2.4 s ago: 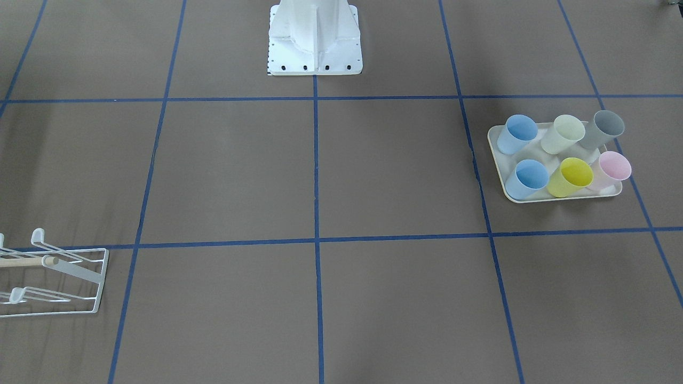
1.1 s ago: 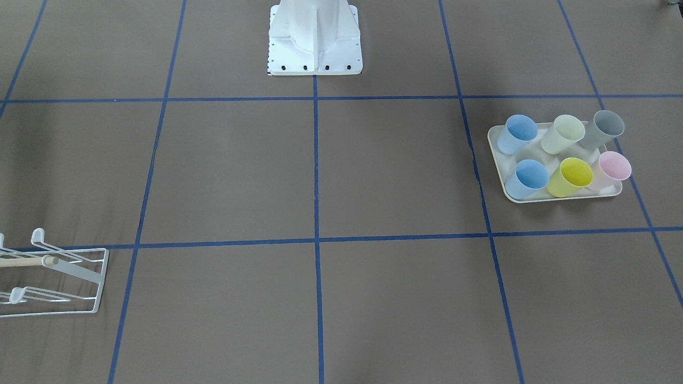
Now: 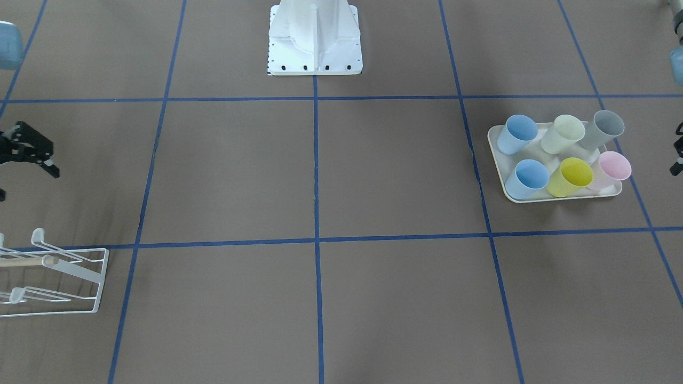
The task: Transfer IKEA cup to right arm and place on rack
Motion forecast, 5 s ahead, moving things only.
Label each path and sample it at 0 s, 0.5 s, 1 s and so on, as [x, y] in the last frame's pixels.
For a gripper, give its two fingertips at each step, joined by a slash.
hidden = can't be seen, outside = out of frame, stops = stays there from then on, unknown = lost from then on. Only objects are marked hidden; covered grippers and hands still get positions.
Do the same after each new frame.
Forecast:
pink cup: [610, 171] [610, 171] [610, 169] [610, 168] [609, 166] [614, 155] [619, 143] [585, 124] [448, 108] [384, 102] [361, 94]
robot's left gripper: outside/[676, 173] [678, 183]/[640, 170] [652, 181]/[618, 170] [634, 179]/[624, 176] [630, 169]/[630, 169] outside outside [585, 121]/[584, 120] [454, 113]/[453, 112] [400, 110]/[400, 109] [377, 100]/[376, 100]
robot's right gripper: [53, 176]/[3, 197] [123, 153]/[79, 177] [139, 147]/[96, 173] [140, 147]/[97, 172] [146, 148]/[106, 178] [166, 153]/[131, 189] [199, 143]/[170, 181] [270, 118]/[250, 158] [317, 105]/[298, 143] [323, 102]/[305, 138] [327, 97]/[310, 134]

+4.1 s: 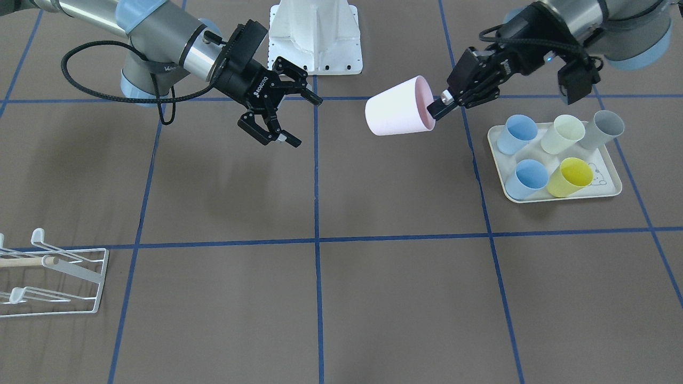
pink cup: [400, 107] [378, 100] [355, 93] [341, 89] [337, 89] [335, 90] [334, 91] [334, 92] [334, 93] [335, 94] [316, 116]
robot's left gripper: [433, 115]/[433, 114] [391, 106]/[391, 106] [375, 99]/[375, 99] [368, 98]/[368, 98] [363, 97]/[363, 96] [361, 98]/[361, 97] [361, 100]/[361, 99] [362, 102]/[361, 101] [362, 103]/[361, 102] [362, 103]/[362, 102] [368, 106]/[359, 99]
robot's right gripper: [319, 105]/[300, 142] [325, 100]/[306, 137] [328, 96]/[310, 133] [331, 92]/[314, 129] [332, 91]/[316, 128] [333, 90]/[317, 127] [334, 89]/[318, 126] [334, 88]/[318, 125] [335, 87]/[321, 122] [337, 91]/[325, 118] [336, 91]/[326, 117]

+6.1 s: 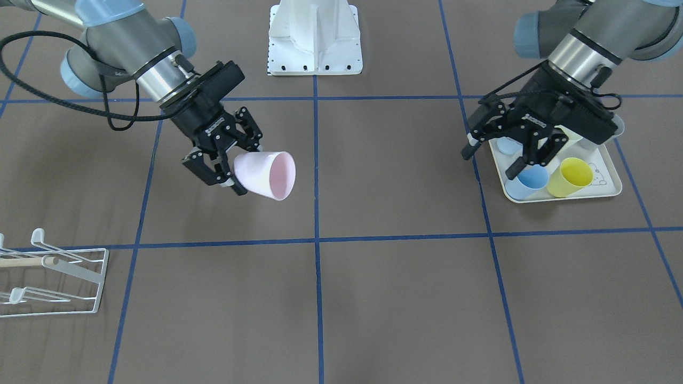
pink cup: [265, 175] hidden hidden hidden hidden hidden hidden hidden [0, 290] [2, 294] [8, 302]
robot's left gripper: [503, 175]/[463, 156] [611, 186]/[563, 168] [627, 183]/[578, 165] stops
robot's right gripper: [265, 167]/[246, 191] [109, 224]/[78, 250] outside outside outside outside outside outside outside stops

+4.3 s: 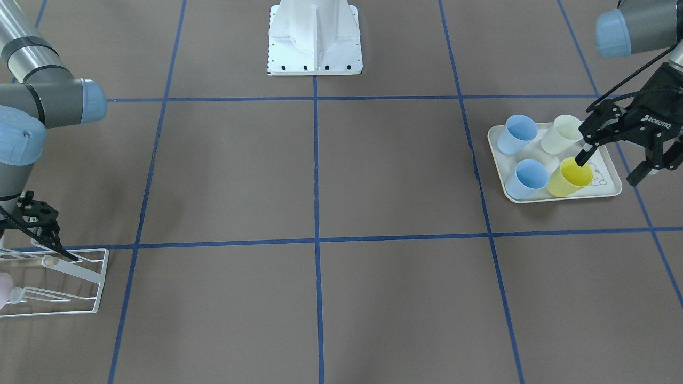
pink cup: [0, 290] [6, 298] [9, 304] stops
yellow cup: [570, 177] [570, 177] [570, 177] [570, 177] [570, 177] [570, 177] [570, 177] [570, 177] [570, 177] [570, 177] [587, 179]
robot's left gripper: [628, 182]/[579, 164] [627, 184]/[579, 165] [627, 184]/[579, 166] [630, 184]/[581, 166] [645, 184]/[595, 169] [668, 188]/[620, 178] [632, 187]/[593, 177] [613, 182]/[578, 173] [601, 182]/[585, 178] [593, 181]/[587, 179] [588, 180]/[587, 180]
robot's right gripper: outside outside outside outside [103, 201]/[56, 230] [228, 155]/[183, 182] [266, 134]/[225, 161] stops

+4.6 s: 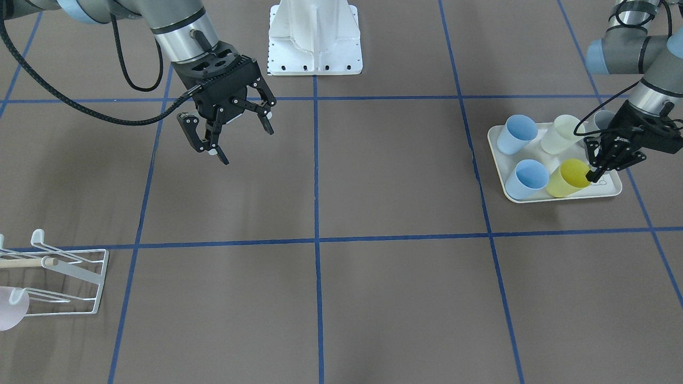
yellow cup: [570, 177] [589, 179] [609, 181] [581, 169] [491, 138] [402, 107] [338, 86] [339, 87] [339, 89] [336, 87] [334, 85]
robot's left gripper: [592, 181]/[587, 180] [588, 180]/[588, 180] [634, 185]/[633, 185] [637, 175]/[637, 174] [534, 117]/[533, 116] [401, 96]/[401, 96] [366, 94]/[366, 94] [365, 92]/[365, 91] [368, 97]/[368, 96] [363, 94]/[362, 94] [360, 93]/[360, 92]
robot's right gripper: [268, 133]/[228, 161] [269, 133]/[230, 160] [294, 126]/[259, 158] [317, 108]/[292, 145] [325, 86]/[306, 124] [329, 85]/[309, 122] [333, 80]/[313, 117] stops

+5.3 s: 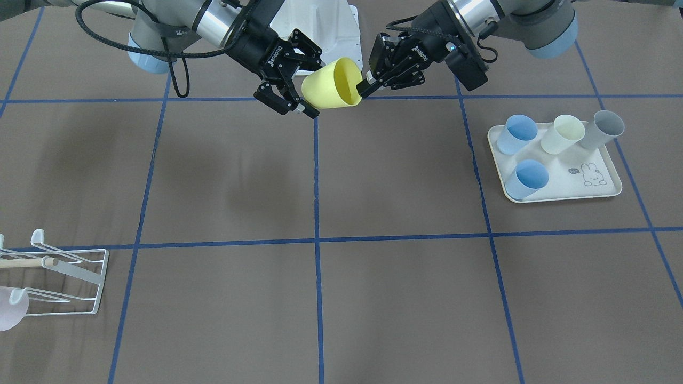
yellow cup: [332, 84] [320, 101] [308, 118] [282, 138] [176, 179] [70, 220] [19, 249] [8, 269] [2, 285] [7, 289] [13, 292]
robot's left gripper: [360, 92]/[360, 92] [362, 91]/[357, 87] [389, 104]/[364, 85] [451, 140]/[412, 122] [567, 168]/[519, 152] [639, 158]/[589, 138] stops
robot's right gripper: [333, 86]/[320, 112] [332, 87]/[319, 112] [325, 98]/[310, 124] [290, 138]/[270, 162] [193, 182]/[168, 204] [37, 216]/[14, 245] outside outside outside outside outside

